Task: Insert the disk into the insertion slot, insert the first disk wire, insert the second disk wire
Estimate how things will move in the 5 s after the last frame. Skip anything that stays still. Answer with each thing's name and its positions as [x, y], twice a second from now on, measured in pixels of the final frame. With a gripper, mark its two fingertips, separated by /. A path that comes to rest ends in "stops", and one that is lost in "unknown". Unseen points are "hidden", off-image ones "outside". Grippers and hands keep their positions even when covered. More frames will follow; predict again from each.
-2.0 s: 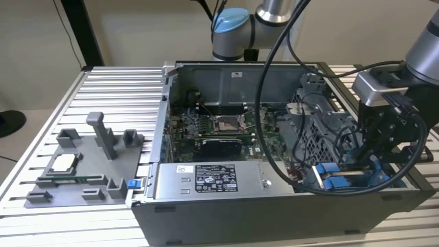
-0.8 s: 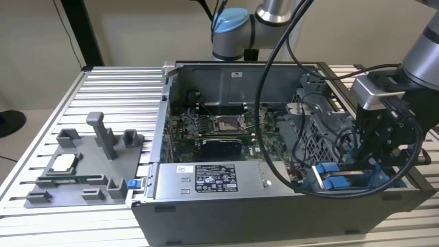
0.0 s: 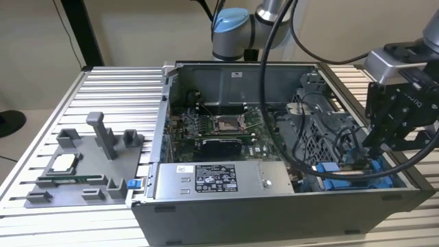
gripper: [362, 125]/[394, 165] [366, 120]/[399, 160] [368, 117]/[402, 157] [372, 116]/[407, 156] [377, 115]/[414, 156] [391, 137]/[395, 140] [394, 138]/[394, 138] [393, 138]/[393, 138] [379, 114]/[418, 153] stops

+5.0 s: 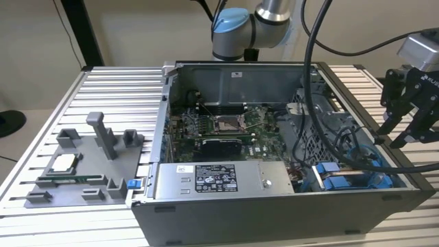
gripper: [377, 115]/[417, 154] [374, 115]/[413, 154] [373, 114]/[410, 154] [373, 115]/[408, 154] [373, 116]/[406, 155] [373, 116]/[406, 156] [373, 117]/[405, 156] [373, 116]/[404, 156] [373, 116]/[402, 156] stops

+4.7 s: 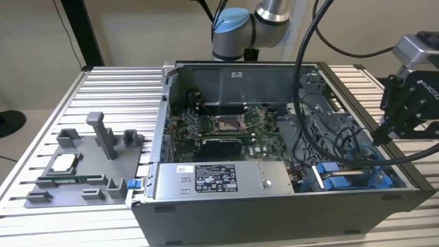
gripper: [373, 115]/[400, 155] [374, 114]/[399, 154] [379, 135]/[382, 139] [380, 137]/[380, 137] [374, 116]/[396, 152] [374, 112]/[399, 151] [376, 110]/[401, 151] [378, 110]/[402, 151] [382, 109]/[404, 152] [387, 132]/[389, 136] [388, 136]/[388, 136]

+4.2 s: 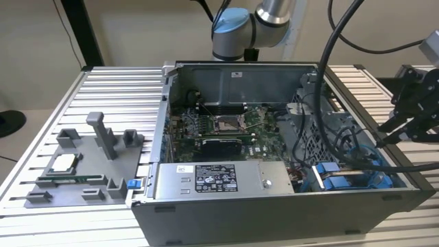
gripper: [383, 110]/[406, 153] [388, 135]/[388, 135] [388, 136]/[388, 136] [383, 114]/[406, 153] [383, 112]/[408, 156] [382, 114]/[407, 158] [380, 115]/[406, 159] [380, 116]/[406, 160] [379, 117]/[405, 161] [385, 142]/[385, 142] [385, 142]/[385, 142]

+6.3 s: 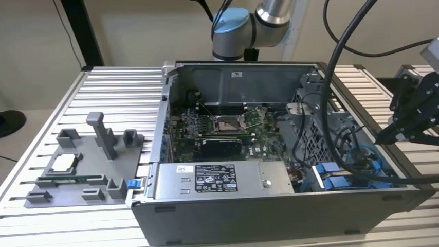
black disk wire: [356, 131] [351, 129] [347, 129] [343, 130] [340, 132] [340, 133] [340, 133] [340, 134] [340, 136] [339, 138] [339, 140]
gripper: [385, 138]/[385, 138] [380, 136]/[380, 136] [372, 135]/[372, 135] [361, 136]/[361, 136] [357, 138]/[357, 138] [355, 139]/[355, 139] [354, 140]/[354, 140] [355, 141]/[355, 141] [355, 144]/[355, 144] [354, 147]/[354, 147] [353, 150]/[353, 150]

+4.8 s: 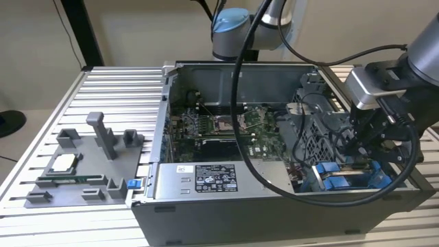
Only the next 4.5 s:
gripper: [354, 149]/[354, 149] [353, 152]/[353, 152] [353, 154]/[353, 154] [353, 157]/[353, 157] [354, 157]/[354, 157] stops

